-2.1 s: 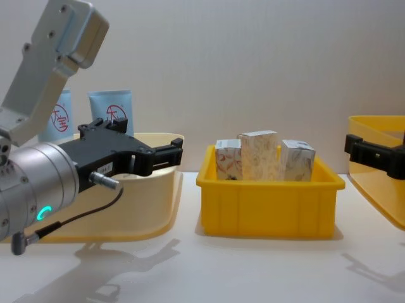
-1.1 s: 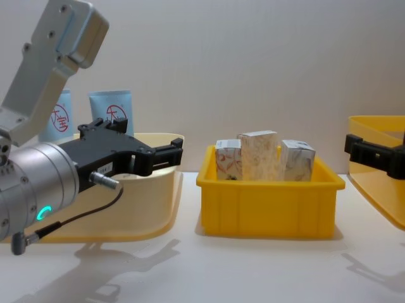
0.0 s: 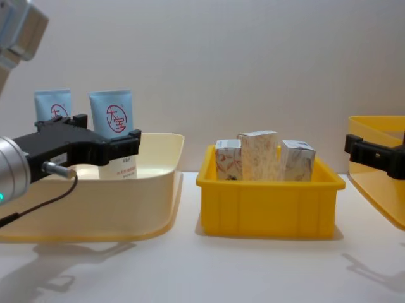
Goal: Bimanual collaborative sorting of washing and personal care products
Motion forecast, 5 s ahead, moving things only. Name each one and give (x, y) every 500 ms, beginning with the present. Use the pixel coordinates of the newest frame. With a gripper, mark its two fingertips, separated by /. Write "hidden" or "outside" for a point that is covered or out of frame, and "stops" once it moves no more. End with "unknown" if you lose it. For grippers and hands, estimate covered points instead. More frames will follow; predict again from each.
blue and white facial cleanser tube: (115, 146) (115, 146) (115, 146) (115, 146) (115, 146) (116, 145) (127, 111) (138, 78) (160, 62) (197, 71) (212, 86)
left gripper: (82, 121)/(137, 137) (75, 123)/(126, 132) (85, 127)/(132, 132) (95, 124)/(138, 126) (109, 122)/(132, 122) (122, 121)/(128, 121) (132, 84)/(138, 84) (142, 46)/(149, 46) (164, 27)/(171, 26) (204, 34)/(211, 33) (220, 49)/(227, 48)

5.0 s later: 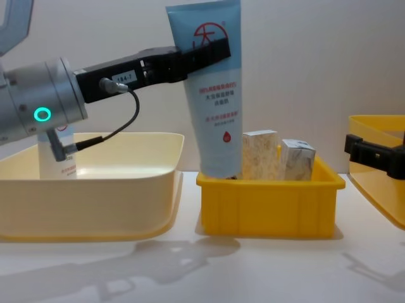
blue and white facial cleanser tube: (212, 86) (221, 101) (225, 105) (226, 107) stops
left gripper: (220, 49)/(227, 48) (232, 63)/(239, 62) (235, 68)/(242, 67) stops
right gripper: (349, 143)/(404, 138) (349, 143)/(404, 138) (333, 139)/(389, 131) (294, 132)/(344, 122) (257, 129)/(305, 118) (224, 129)/(273, 116) (202, 136)/(255, 121) (191, 143)/(245, 125) (196, 141)/(250, 124) (205, 136)/(255, 121) (213, 133)/(252, 122)

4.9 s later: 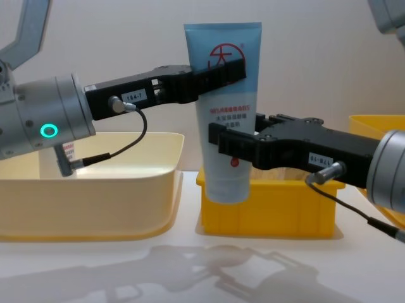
blue and white facial cleanser tube: (225, 110) (225, 110) (226, 110) (226, 110) (226, 111) (226, 111) (246, 107) (297, 97) hidden hidden hidden
left gripper: (236, 69)/(243, 69) (236, 69)/(243, 69) (236, 69)/(243, 69) (236, 69)/(244, 69) (233, 68)/(246, 69) (227, 66)/(251, 69) (224, 65)/(255, 70) stops
right gripper: (213, 133)/(252, 122) (216, 132)/(251, 122) (218, 131)/(248, 123) (219, 131)/(247, 123) (220, 131)/(247, 123) (220, 131)/(247, 124) (240, 127)/(268, 120) (290, 116)/(320, 109) outside outside outside

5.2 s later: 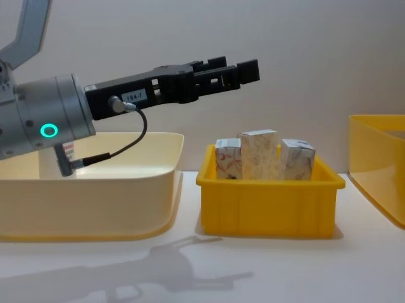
left gripper: (222, 64)/(256, 70) (222, 64)/(256, 70) (222, 64)/(256, 70) (222, 64)/(256, 70) (217, 76)/(253, 83) (212, 87)/(251, 96) (205, 99)/(246, 110) (188, 115)/(234, 129) (163, 124)/(213, 141) (138, 126)/(192, 145) (124, 125)/(180, 145)
right gripper: outside outside outside outside outside outside (368, 136)/(404, 132) (349, 143)/(404, 138) (348, 141)/(404, 135) (338, 133)/(395, 126) (320, 130)/(374, 123)

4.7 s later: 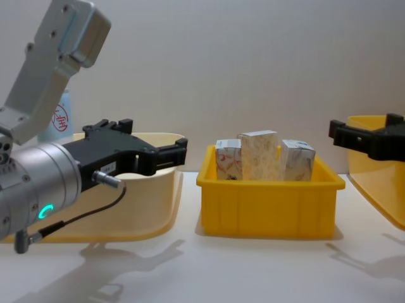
white carton with grey floral pattern: (296, 174) (296, 174) (296, 174) (296, 174) (292, 173) (289, 171) (299, 146) (330, 108) (383, 78) hidden hidden
right gripper: (333, 129)/(389, 121) (311, 131)/(364, 124) (287, 140)/(337, 134) (270, 154)/(318, 148) (272, 155)/(310, 150) (273, 157)/(302, 152) (284, 131)/(310, 127) (318, 91)/(340, 88) (375, 59)/(386, 56) outside outside

